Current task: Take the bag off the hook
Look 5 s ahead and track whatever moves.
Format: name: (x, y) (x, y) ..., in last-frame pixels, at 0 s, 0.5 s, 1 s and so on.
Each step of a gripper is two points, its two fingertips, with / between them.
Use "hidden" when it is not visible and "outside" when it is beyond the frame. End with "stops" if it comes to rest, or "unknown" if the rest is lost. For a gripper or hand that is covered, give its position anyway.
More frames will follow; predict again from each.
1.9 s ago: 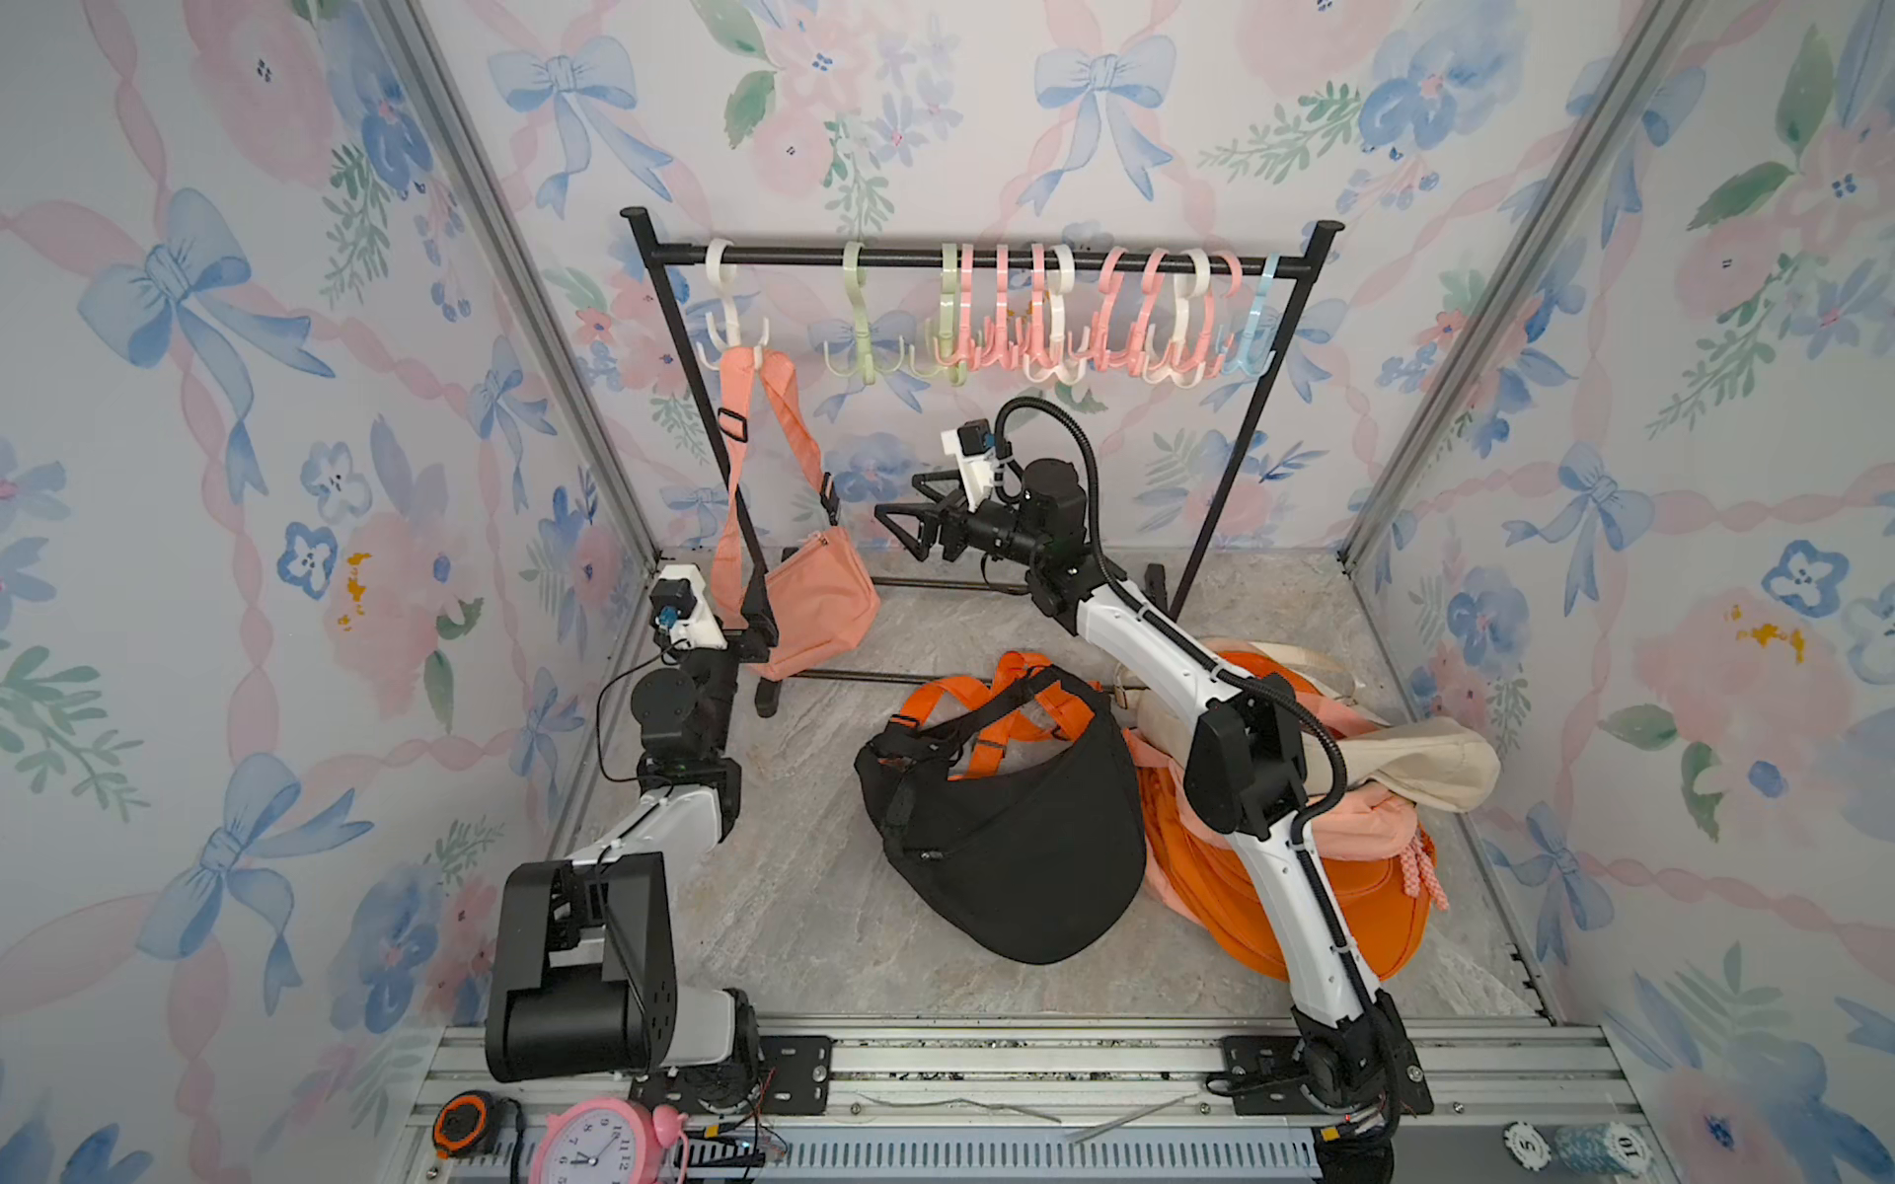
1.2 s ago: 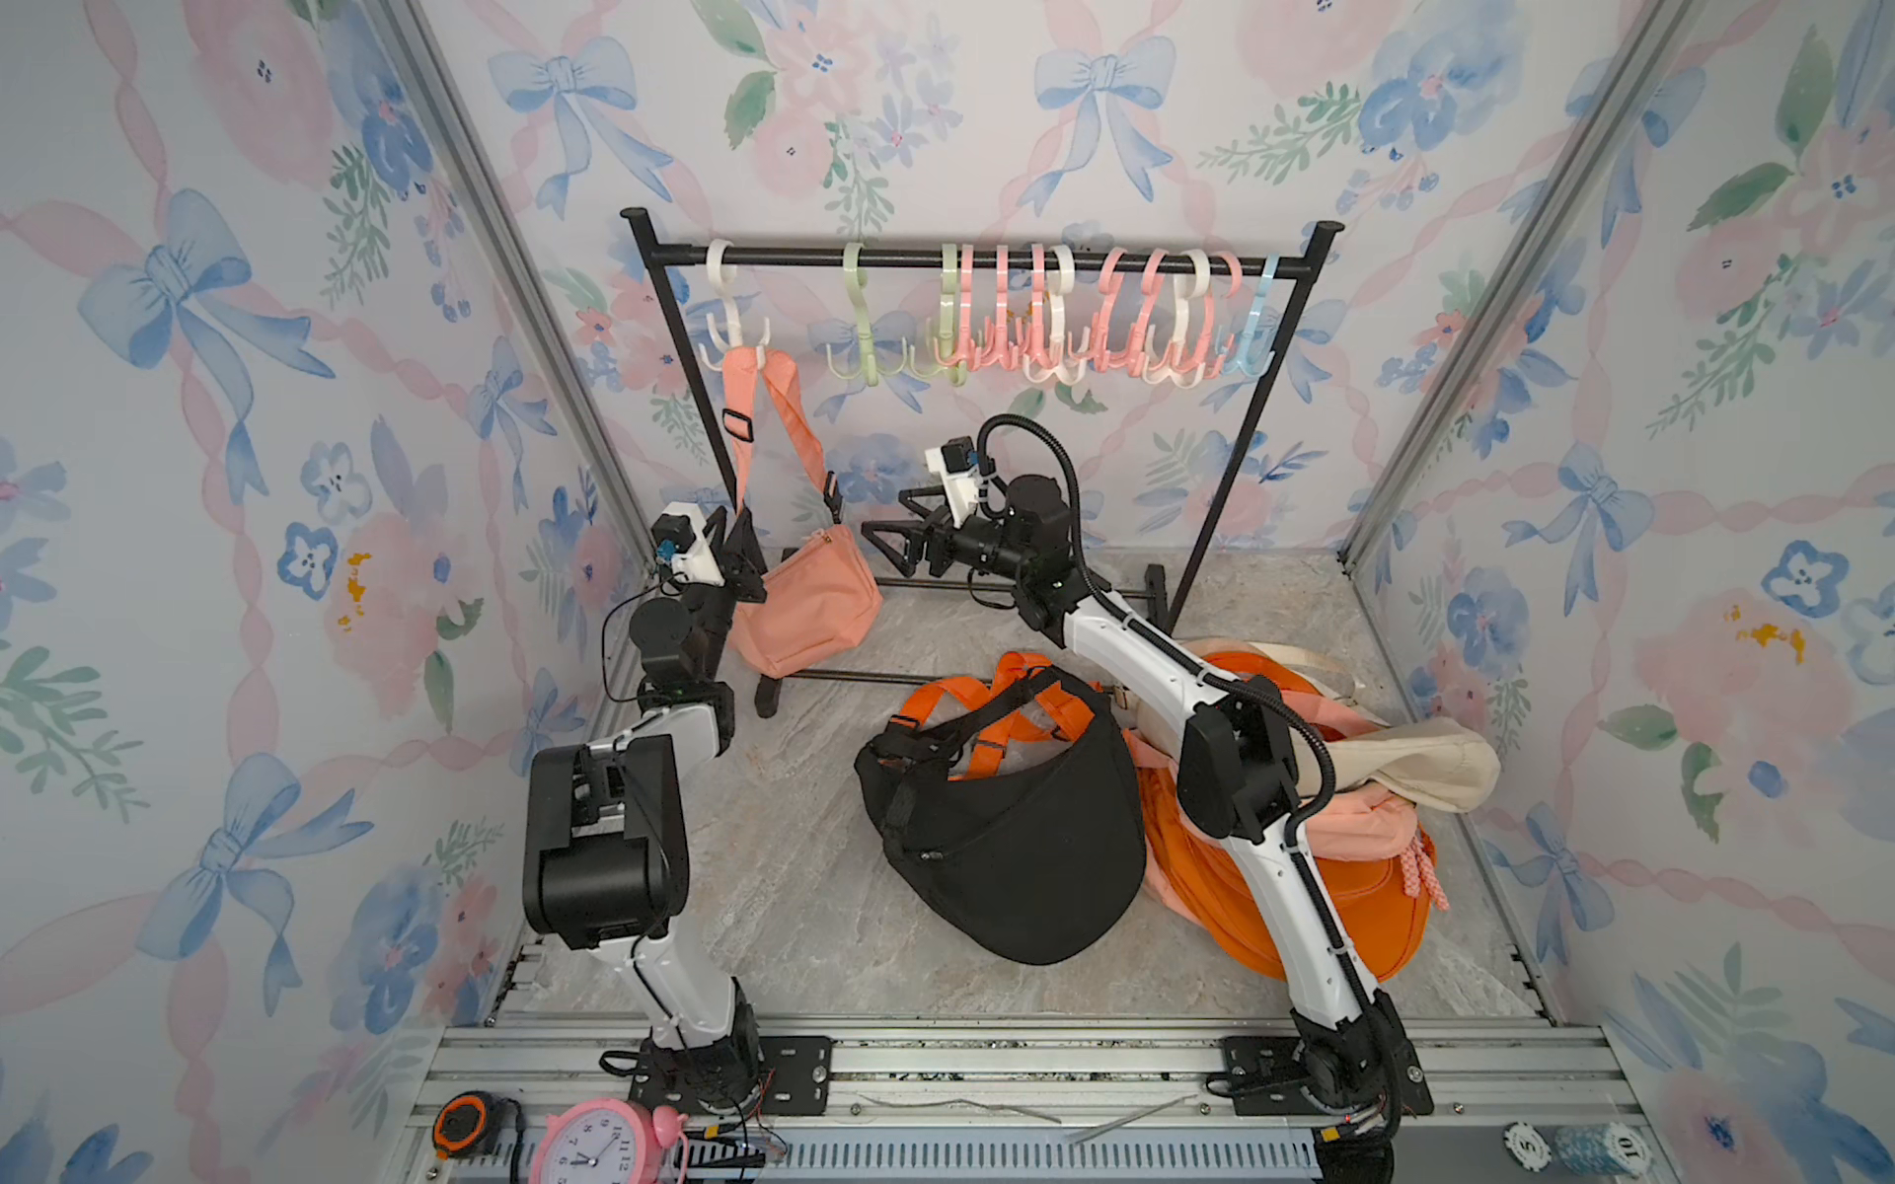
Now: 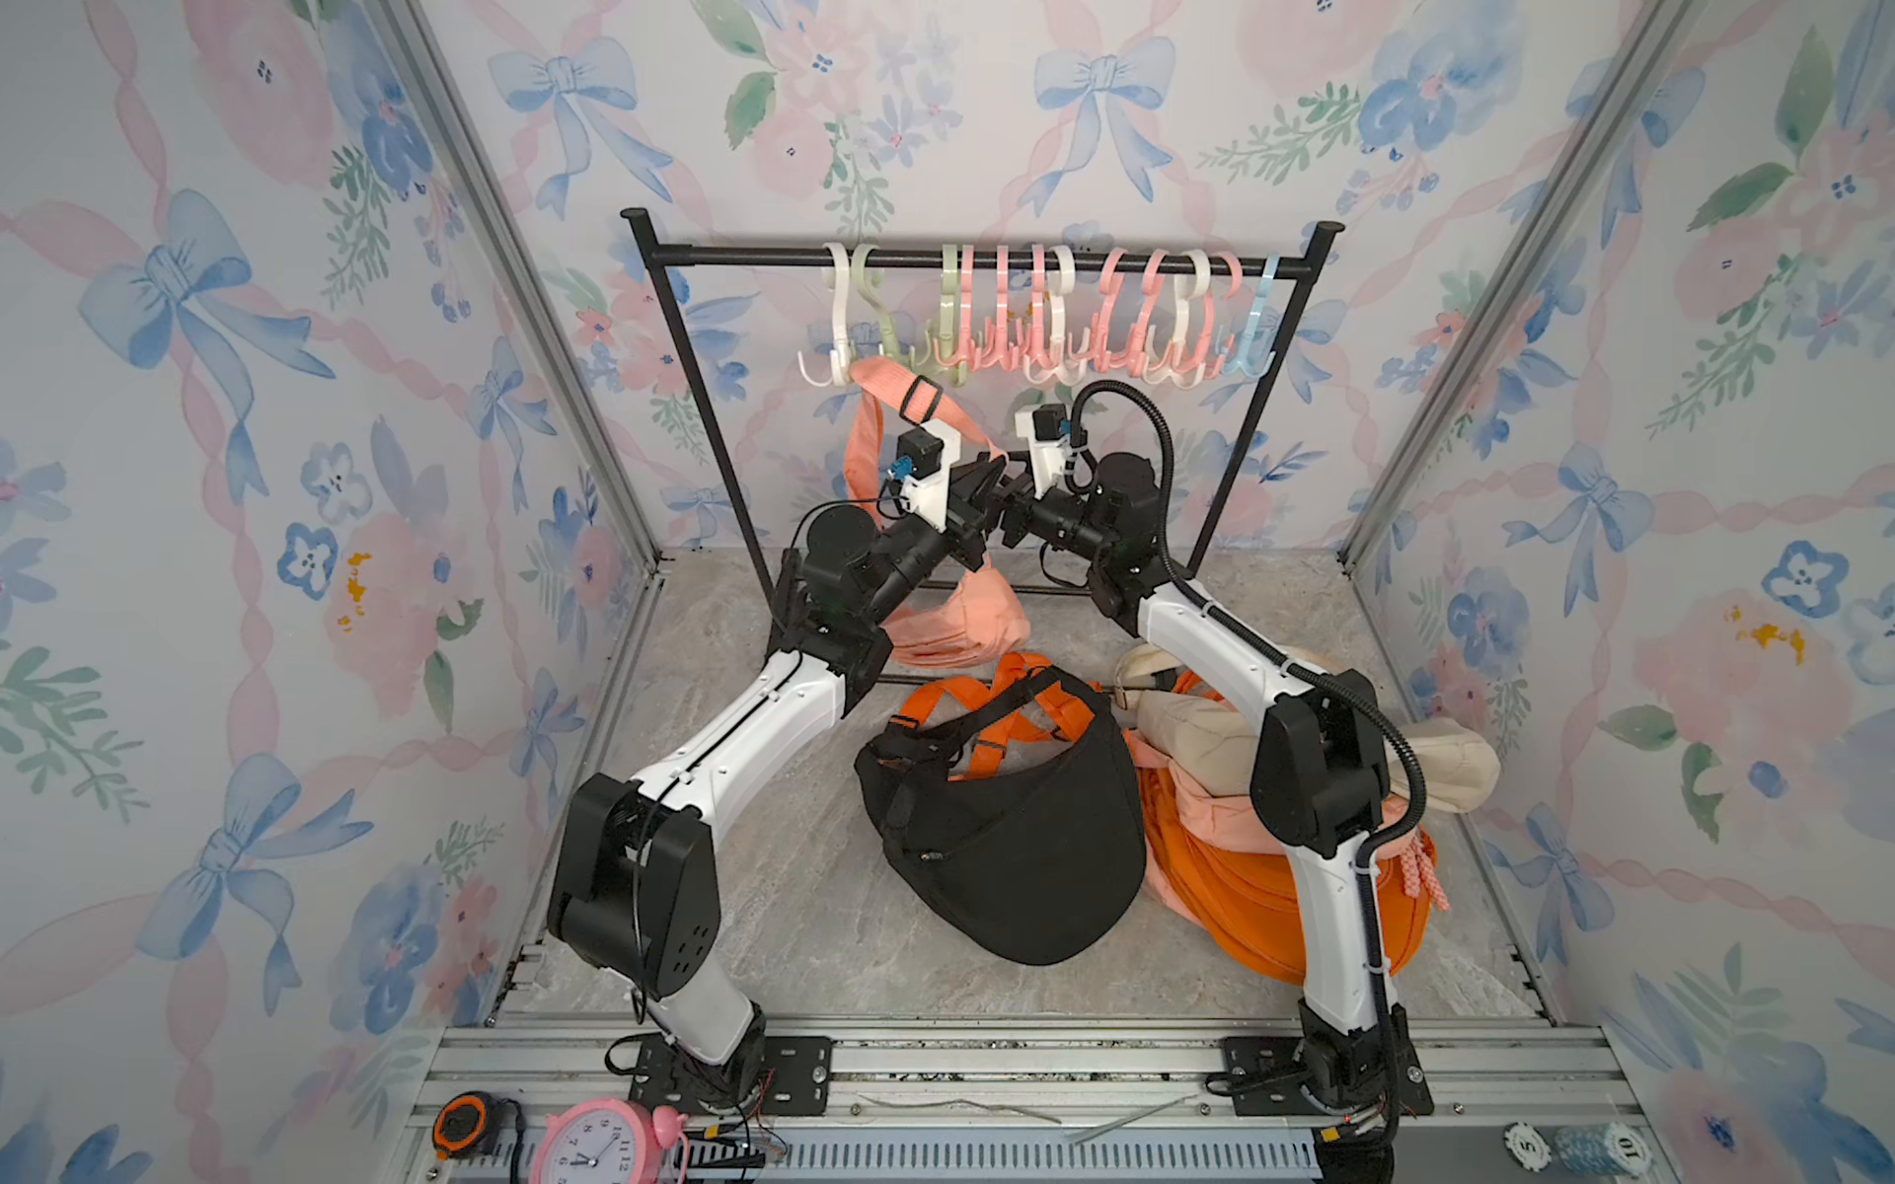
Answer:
salmon pink shoulder bag: (930, 556) (965, 562) (964, 582) (952, 596) (911, 585) (907, 569) (898, 513) (886, 534) (923, 571) (976, 639) (1033, 741)
white plastic hook: (835, 323) (885, 323) (897, 323) stops
green plastic hook: (879, 317) (927, 317) stops
left gripper: (1007, 459)/(995, 468) (1004, 497)/(992, 503) (986, 517)/(974, 521) (955, 530)/(943, 533) (881, 518)/(872, 522) (846, 489)/(837, 495) (827, 405)/(816, 408) (807, 383)/(795, 389) (824, 425)/(812, 431) (864, 503)/(852, 507) (896, 625)/(884, 628)
right gripper: (944, 491)/(980, 459) (971, 444)/(983, 411) (950, 474)/(962, 449) (928, 487)/(939, 472) (914, 442)/(923, 442) (937, 423)/(946, 423) (941, 379)/(953, 376) (947, 406)/(959, 403) (989, 435)/(1001, 430) (1065, 488)/(1077, 482) (1159, 567)/(1173, 557)

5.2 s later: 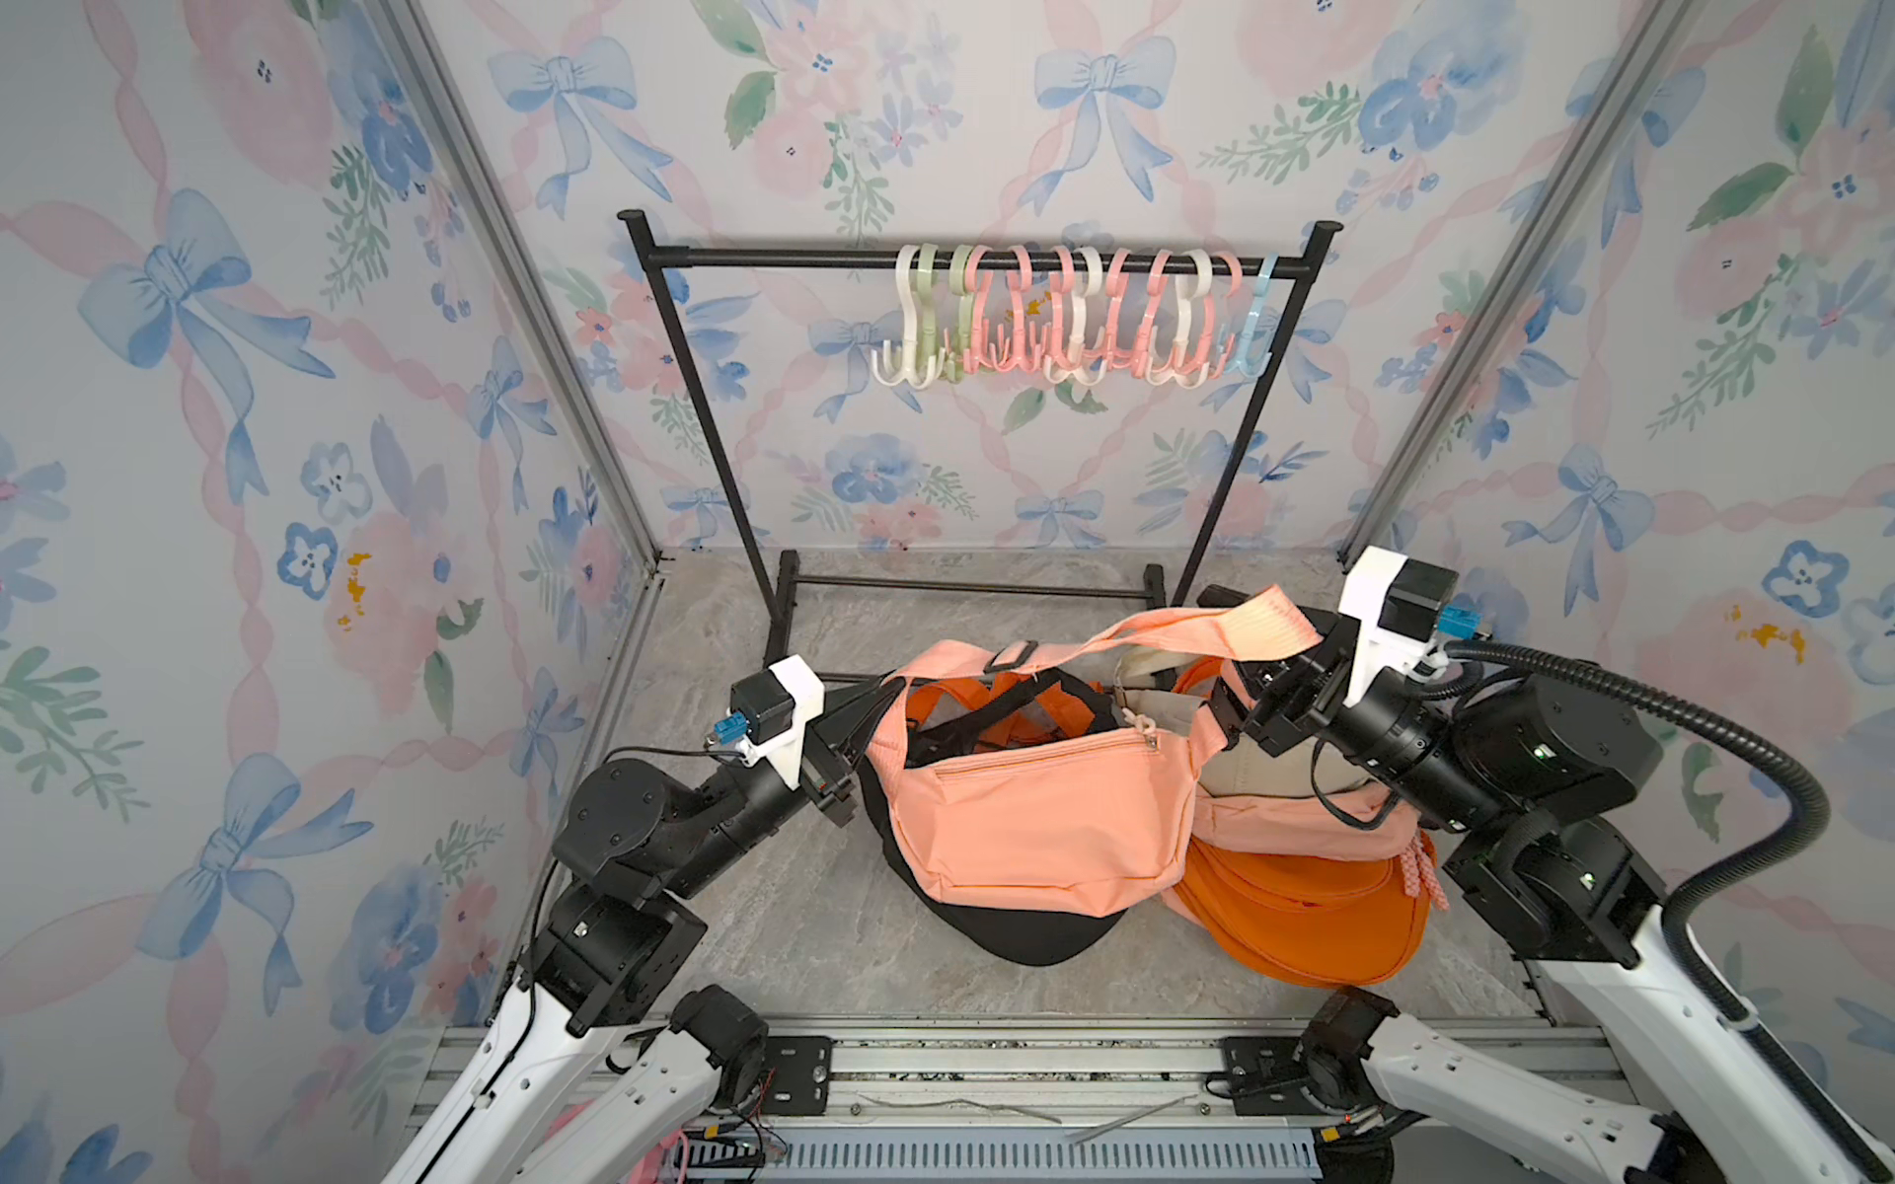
salmon pink shoulder bag: (1054, 784) (1029, 826) (1024, 839) (1026, 847) (1029, 856) (1030, 858) (1030, 858) (1030, 861) stops
left gripper: (903, 681)/(891, 684) (883, 728)/(874, 733) (870, 735)/(861, 743) (886, 727)/(891, 758) (891, 701)/(908, 750) (850, 655)/(865, 707) (802, 613)/(814, 666) (808, 652)/(816, 704) (813, 691)/(817, 742) (810, 704)/(813, 756) (809, 709)/(812, 762)
right gripper: (1196, 601)/(1211, 589) (1127, 660)/(1140, 656) (1097, 658)/(1106, 652) (1066, 674)/(1074, 652) (1067, 677)/(1068, 640) (1155, 664)/(1159, 623) (1255, 657)/(1270, 613) (1253, 698)/(1269, 655) (1250, 738)/(1268, 696) (1238, 747)/(1254, 707) (1218, 744)/(1233, 707)

